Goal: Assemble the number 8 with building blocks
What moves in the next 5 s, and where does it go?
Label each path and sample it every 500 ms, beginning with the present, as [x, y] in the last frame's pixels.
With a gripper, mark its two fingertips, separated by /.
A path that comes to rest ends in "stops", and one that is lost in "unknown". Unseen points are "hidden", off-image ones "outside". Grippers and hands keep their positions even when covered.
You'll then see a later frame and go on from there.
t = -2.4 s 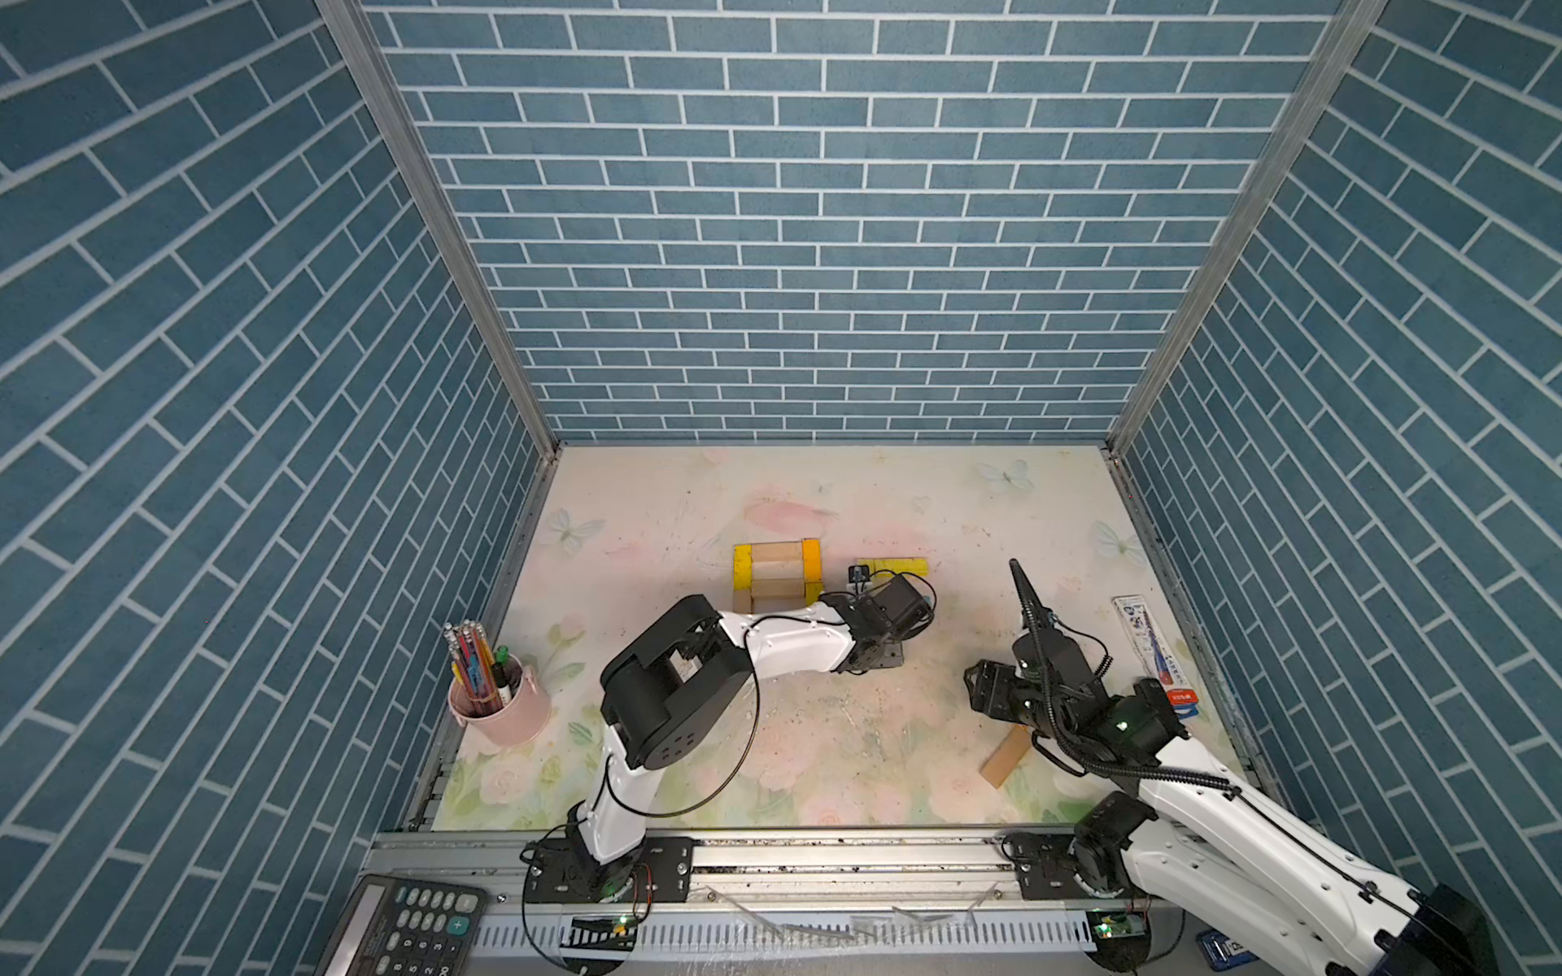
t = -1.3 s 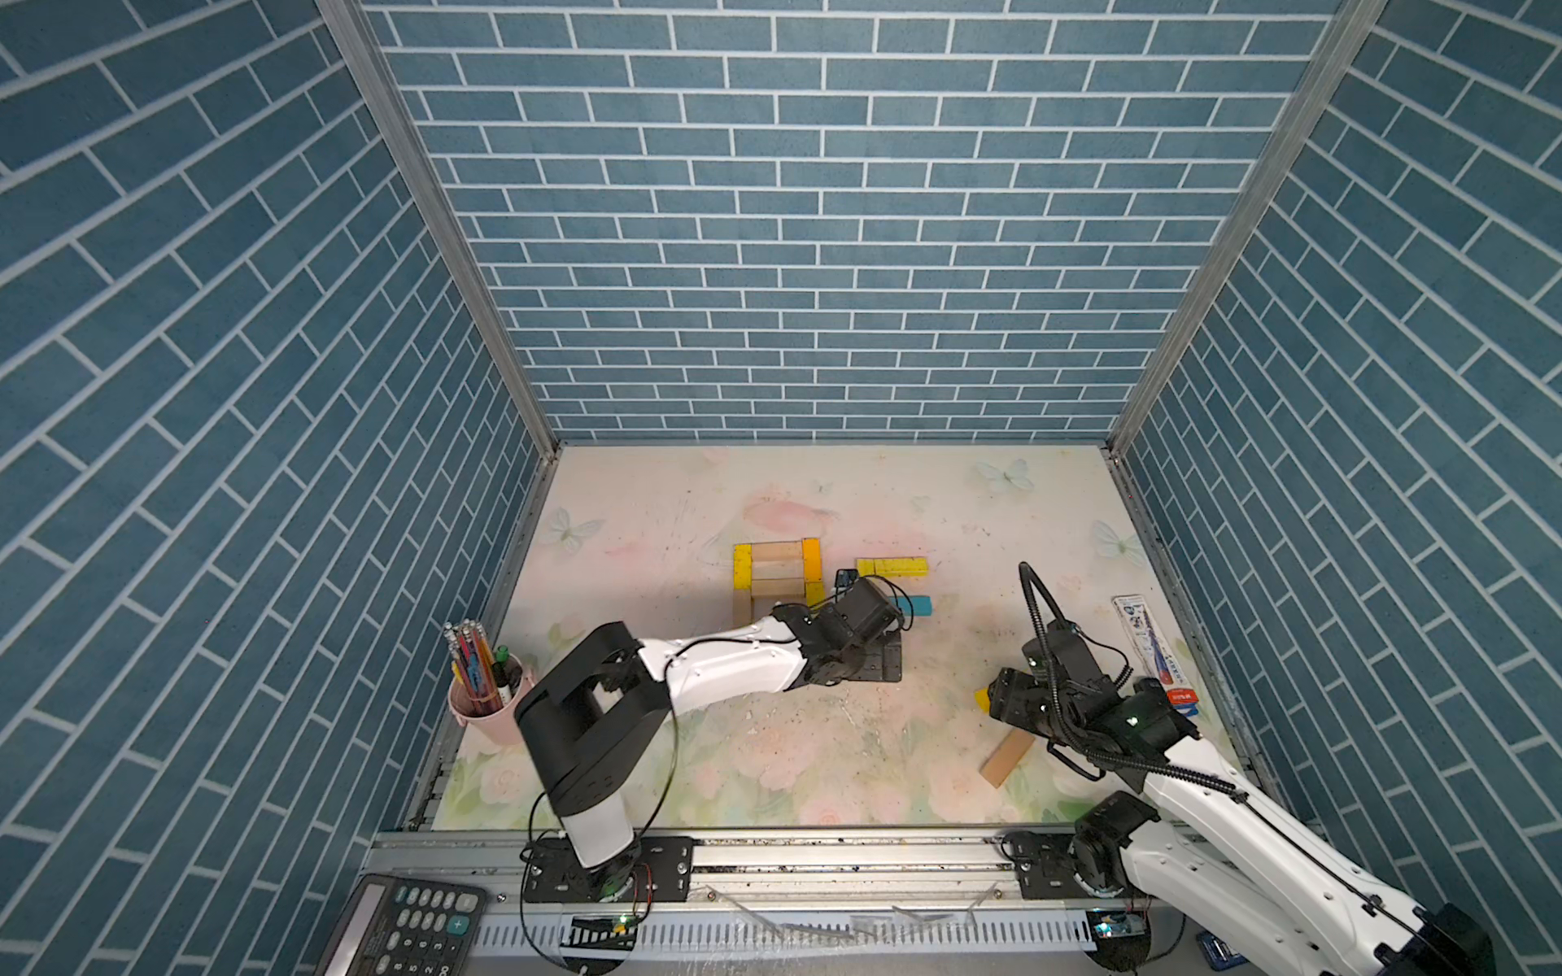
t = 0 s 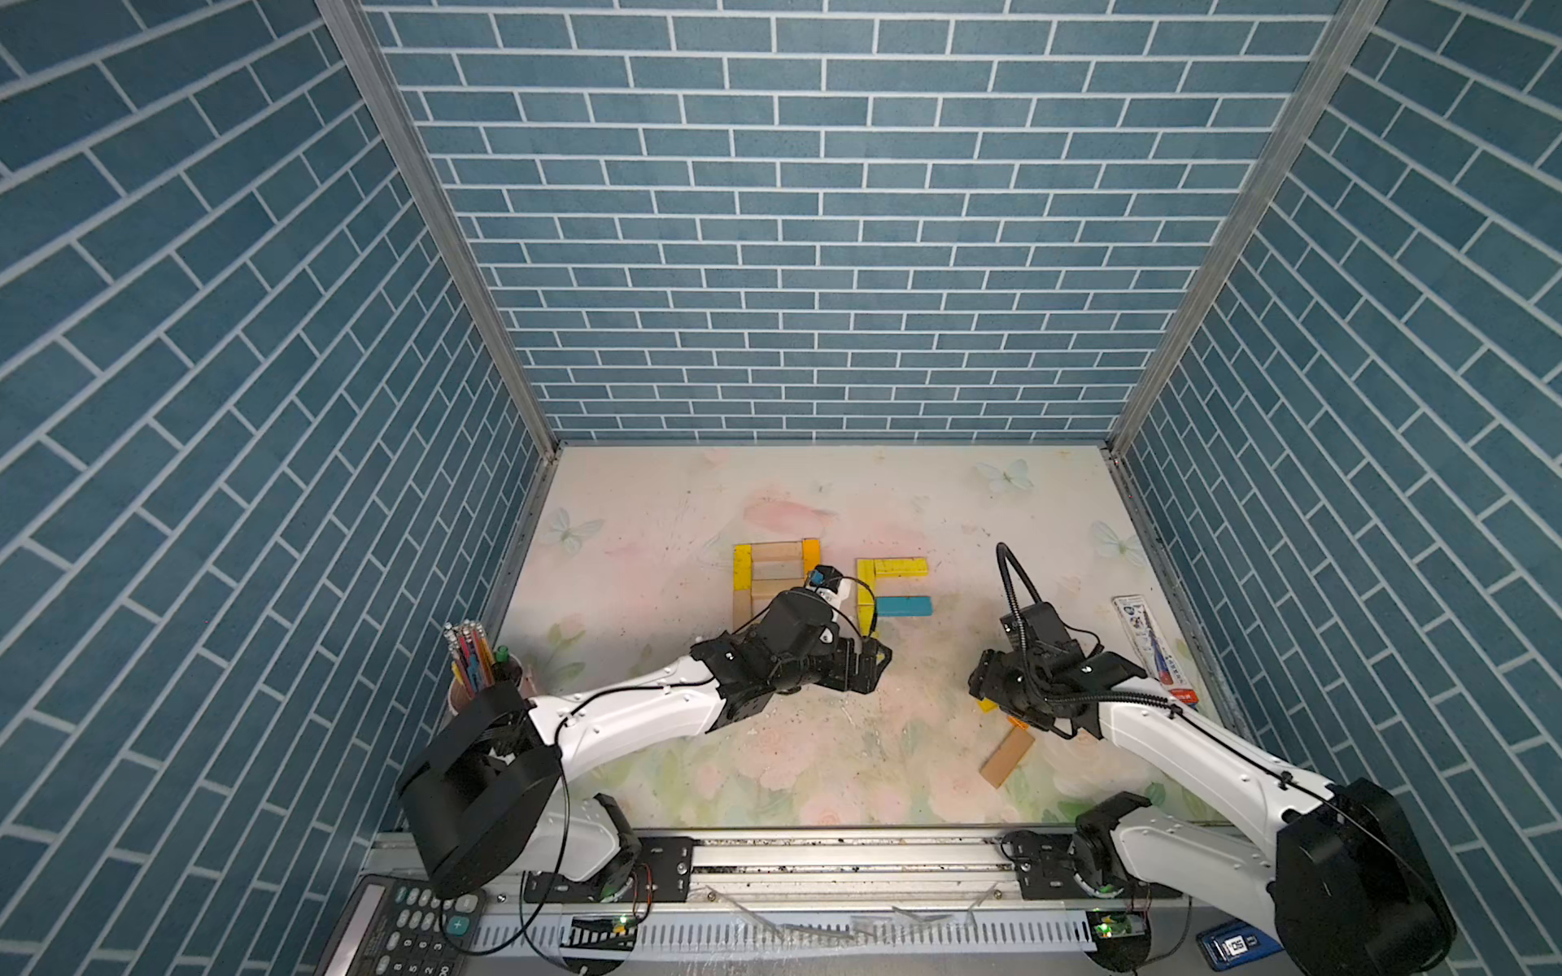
yellow block: [996, 688] [991, 682] [986, 676] [983, 675] [978, 668] [974, 659] [974, 659] [974, 659] [974, 659] [974, 658] [970, 640]
robot's left gripper: [836, 643]/[890, 655] [831, 643]/[885, 653] [827, 646]/[881, 655] [822, 646]/[876, 655] [817, 653]/[871, 663] [815, 656]/[866, 668] stops
robot's right gripper: [972, 680]/[1011, 701] [974, 673]/[998, 684] [969, 652]/[993, 658] [975, 667]/[1007, 680] [973, 660]/[989, 666] [961, 648]/[981, 652] [968, 656]/[987, 660] [964, 656]/[986, 660] [961, 659]/[980, 662] [963, 657]/[979, 660] [961, 637]/[977, 641]

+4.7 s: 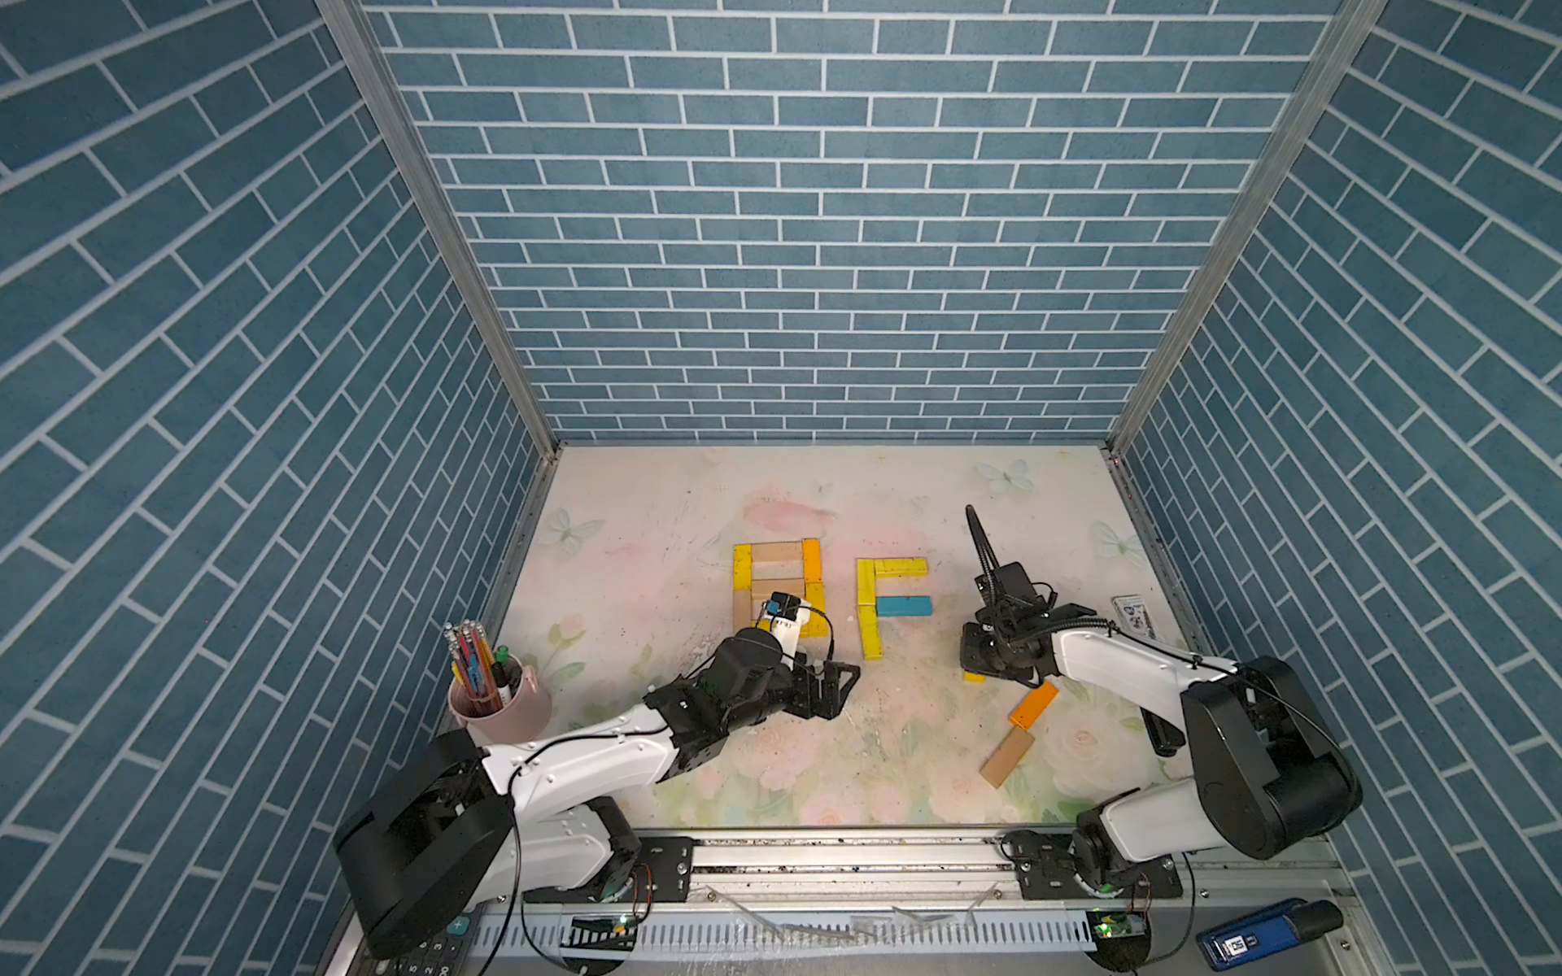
yellow block: [974, 656] [967, 626] [955, 597] [947, 583] stops
robot's left gripper: [808, 659]/[858, 672] [808, 655]/[859, 669] [813, 650]/[864, 662] [817, 651]/[867, 662] [818, 649]/[868, 661] [818, 649]/[868, 661] [819, 649]/[868, 661] [823, 653]/[874, 669] [832, 658]/[885, 671] [844, 651]/[896, 663] [847, 653]/[898, 664]
robot's right gripper: [964, 657]/[980, 660] [959, 625]/[975, 628] [946, 598]/[961, 601] [938, 584]/[953, 585] [935, 585]/[950, 586] [932, 584]/[947, 585] [927, 583]/[947, 584] [946, 594]/[978, 600] [1000, 657]/[1036, 671] [1016, 701]/[1057, 721] [1016, 703]/[1038, 714]

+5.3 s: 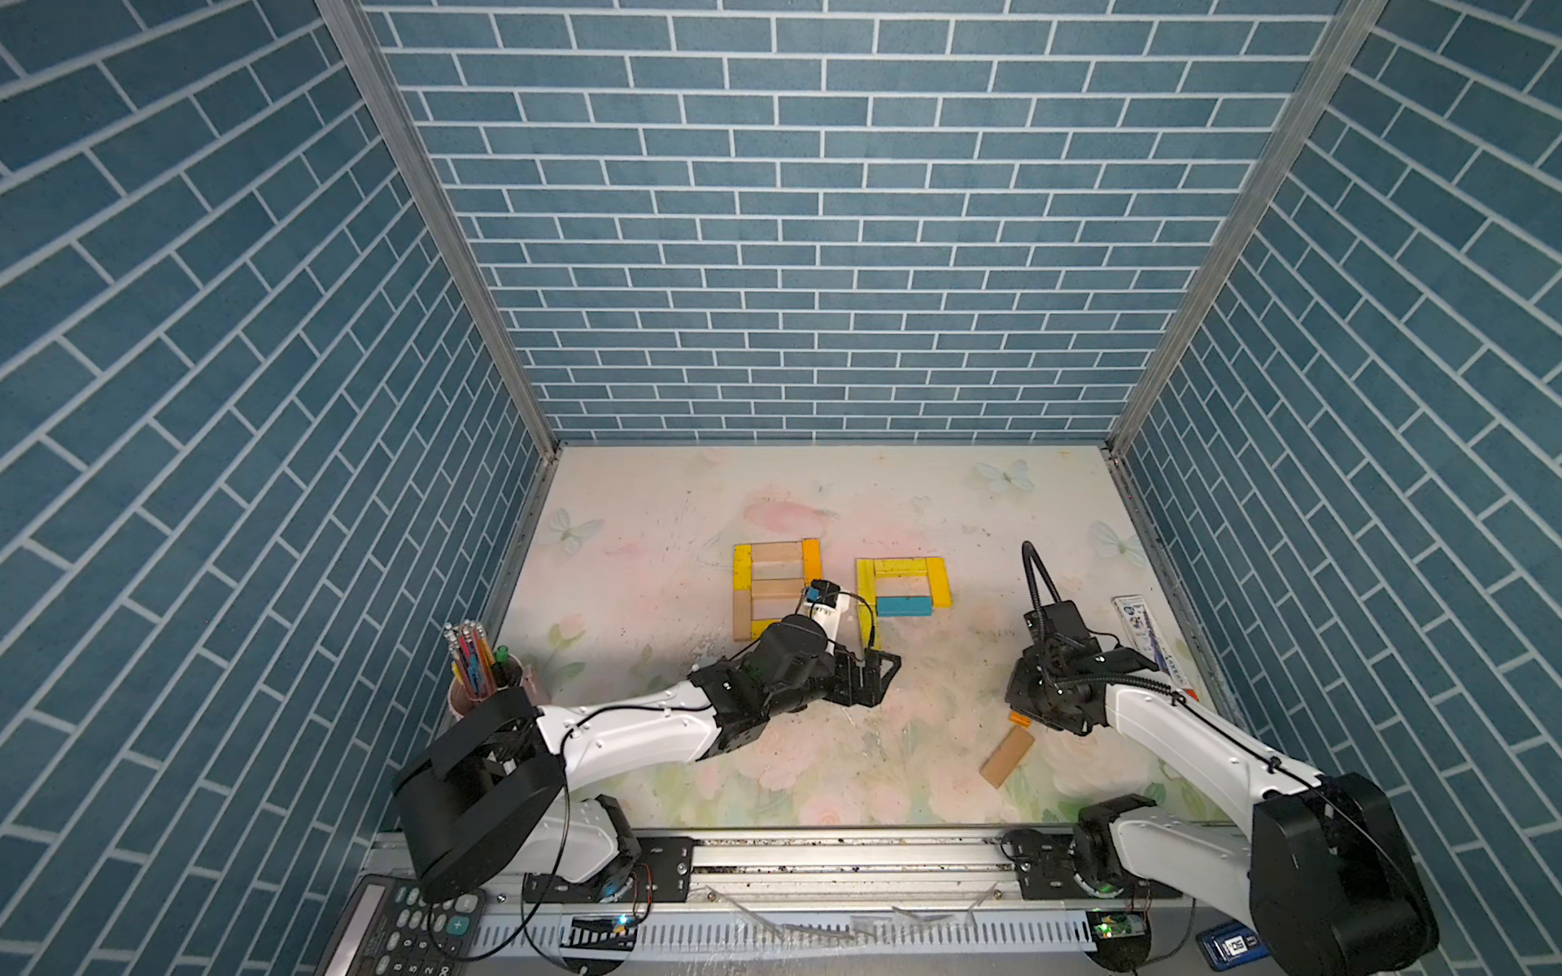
orange block: [1027, 703] [988, 649] [967, 634] [955, 631] stops
robot's left gripper: [848, 651]/[900, 662] [838, 641]/[889, 646] [835, 641]/[884, 642] [835, 641]/[884, 642] [835, 641]/[884, 642] [834, 642]/[884, 643] [832, 642]/[884, 641] [841, 617]/[896, 613] [845, 618]/[901, 615] [845, 611]/[899, 606] [859, 608]/[911, 603]
robot's right gripper: [1015, 698]/[1031, 706] [976, 649]/[991, 652] [953, 643]/[968, 644] [944, 636]/[959, 636] [942, 634]/[957, 634] [934, 632]/[952, 633] [933, 641]/[959, 645] [940, 630]/[966, 635] [952, 639]/[978, 643] stops

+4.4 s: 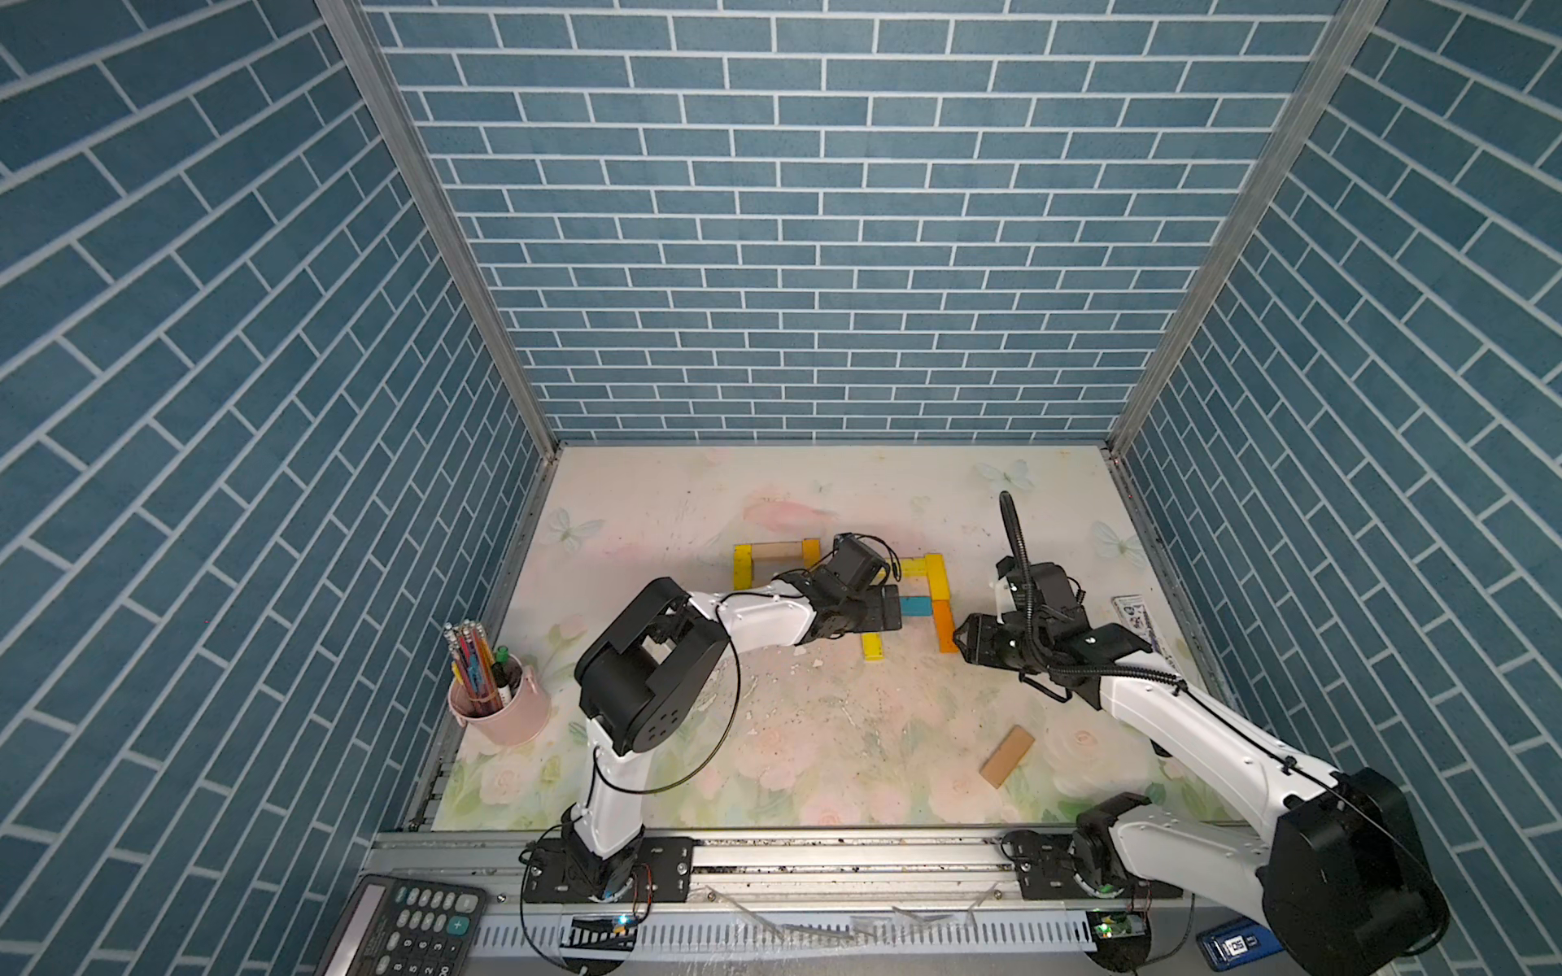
plain wooden block: [1006, 754] [1006, 754] [1006, 754] [1006, 754] [1006, 754] [1006, 754] [1006, 754] [1006, 754] [999, 756] [962, 711] [926, 690]
robot's left gripper: [843, 613]/[897, 608] [858, 608]/[910, 603] [860, 609]/[912, 604] [850, 619]/[904, 613] [873, 615]/[928, 618] [882, 617]/[936, 627] [878, 622]/[932, 633] [865, 626]/[920, 637] [854, 628]/[908, 637] [815, 638]/[869, 645] [786, 650]/[842, 655]
robot's right gripper: [954, 637]/[981, 641] [958, 647]/[985, 652] [959, 650]/[986, 654] [969, 661]/[999, 667] [987, 692]/[1033, 711] [996, 720]/[1050, 747] [994, 723]/[1039, 747] [993, 729]/[1034, 750] [991, 739]/[1015, 751] [952, 695]/[968, 700] [900, 674]/[916, 674]

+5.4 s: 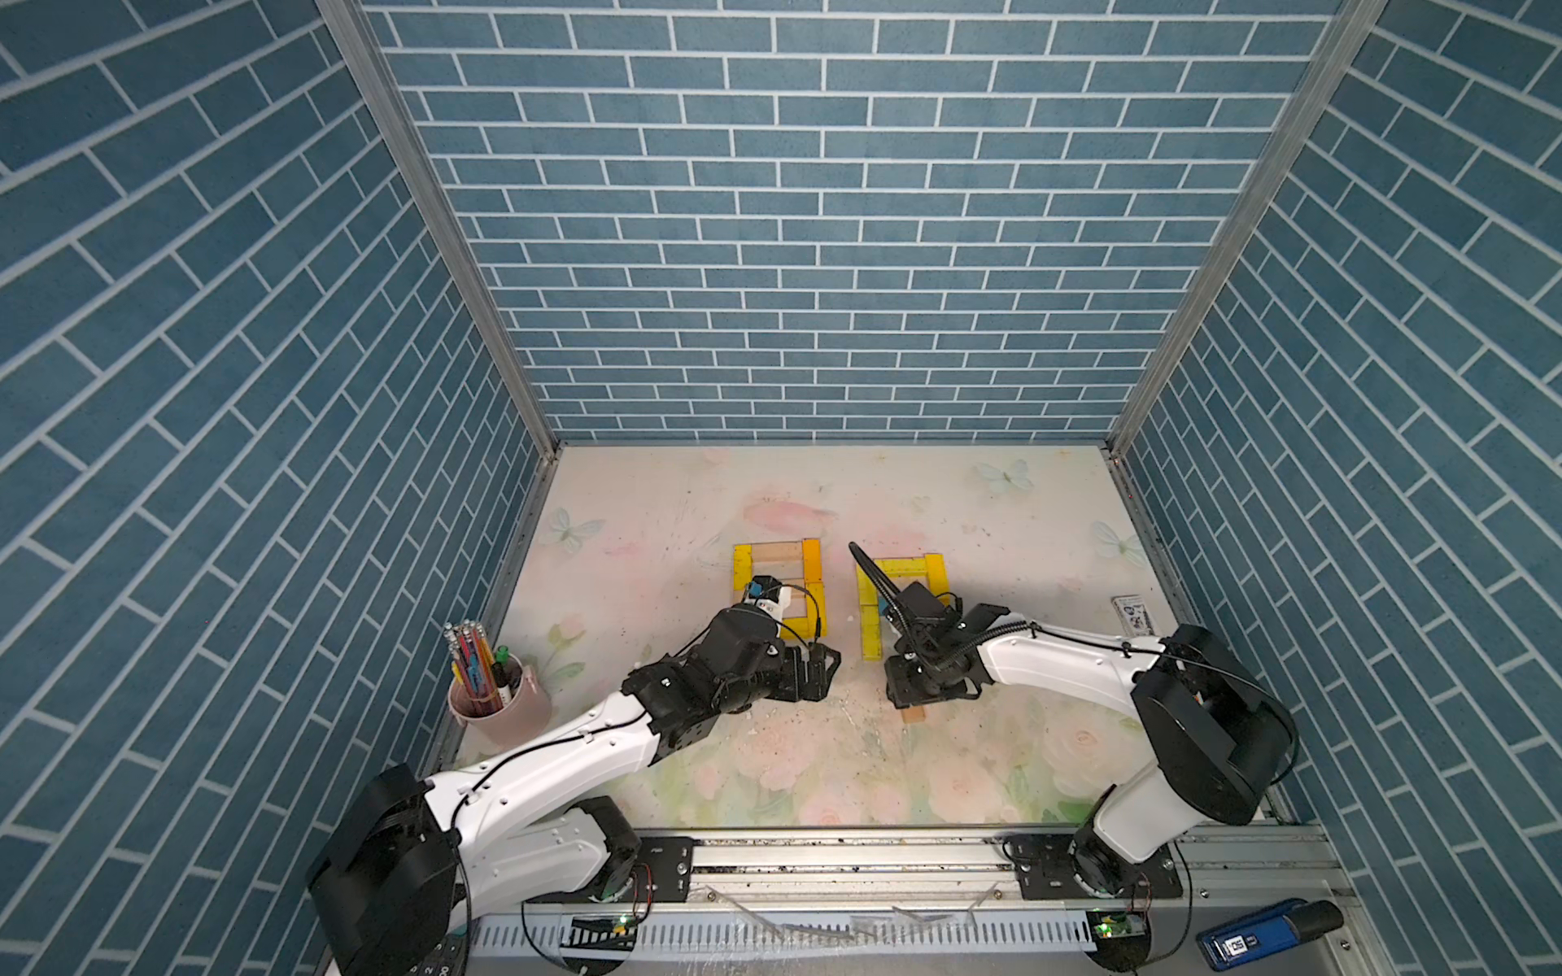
plain wooden block: [910, 693] [918, 684] [928, 673] [937, 671] hidden hidden hidden hidden hidden hidden [910, 642]
robot's left gripper: [783, 653]/[839, 658] [782, 653]/[838, 668] [836, 628]/[884, 673] [901, 621]/[929, 678] [916, 625]/[939, 683] [929, 629]/[942, 685] [928, 647]/[935, 699] [937, 657]/[941, 701] [936, 668]/[939, 697] [928, 668]/[930, 688] [910, 629]/[913, 648]
robot's right gripper: [890, 695]/[918, 690] [915, 708]/[946, 703] [941, 696]/[970, 696] [955, 696]/[988, 700] [953, 687]/[1005, 694] [969, 685]/[1022, 694] [988, 690]/[1041, 704] [991, 694]/[1044, 707] [992, 694]/[1044, 708] [992, 694]/[1043, 708] [973, 693]/[1020, 700]

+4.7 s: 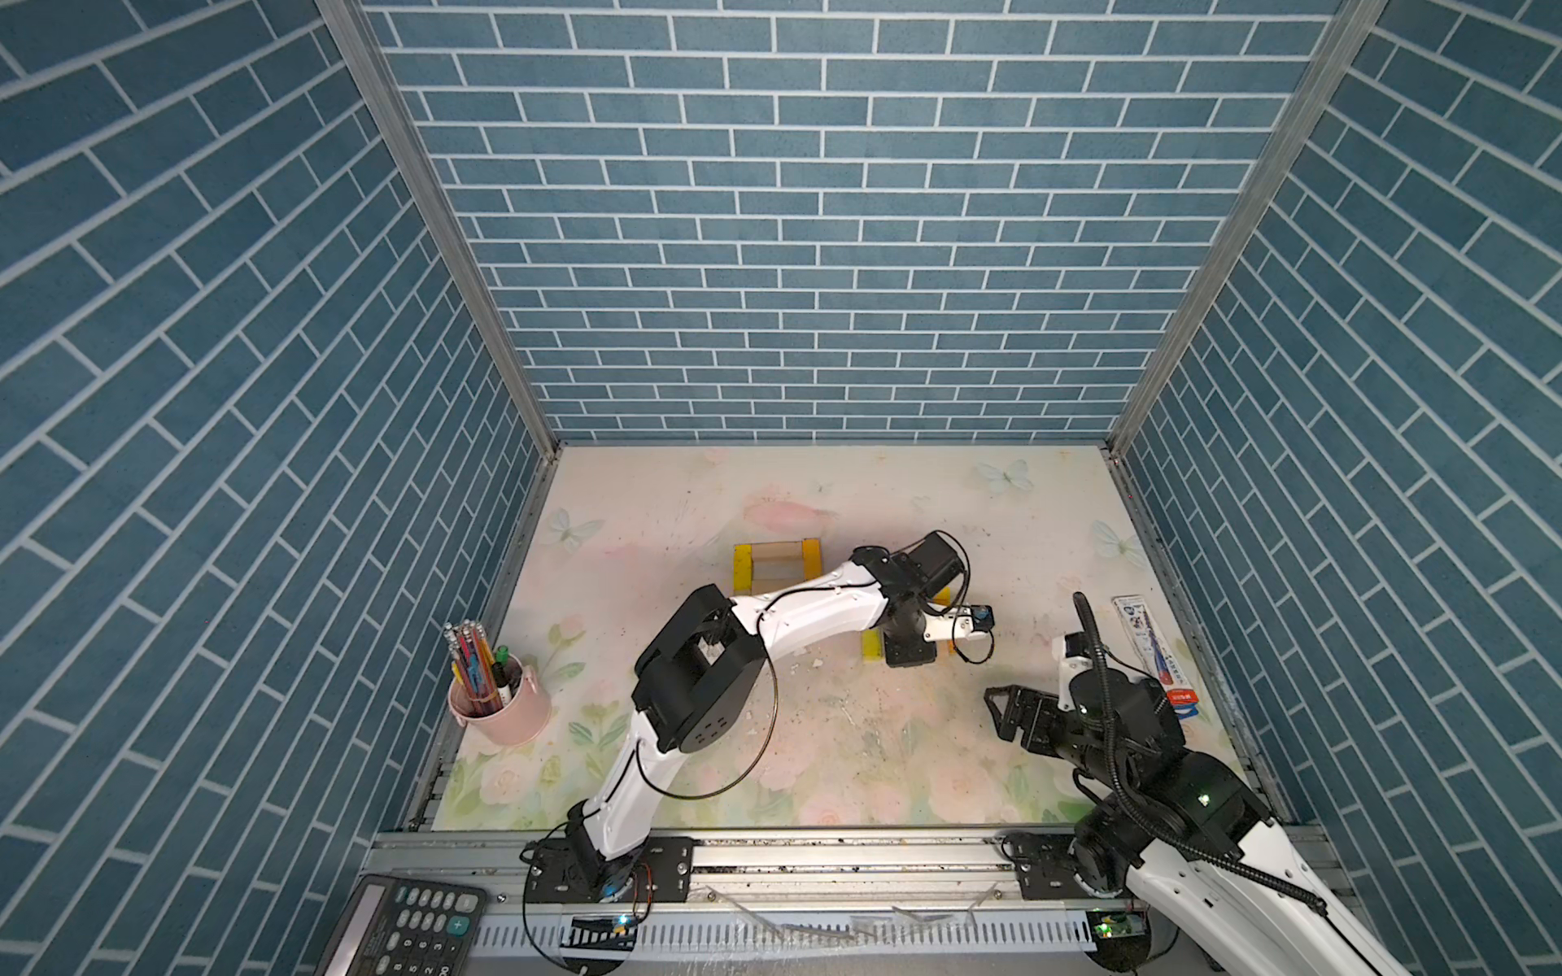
robot's left gripper: [920, 641]/[923, 660] [911, 627]/[914, 646] [917, 626]/[919, 645] [915, 631]/[917, 650] [914, 631]/[917, 650] [914, 630]/[917, 652] [912, 623]/[923, 654] [854, 574]/[904, 615] [668, 574]/[732, 578] [628, 561]/[690, 567] [602, 578]/[663, 578]
robot's right gripper: [986, 695]/[1037, 706] [970, 692]/[1015, 697] [970, 694]/[1016, 700] [971, 694]/[1017, 700] [971, 694]/[1018, 700] [972, 694]/[1018, 700] [970, 694]/[1018, 699] [969, 667]/[1022, 671] [969, 586]/[1029, 588] [1035, 569]/[1094, 584] [1044, 583]/[1103, 594]

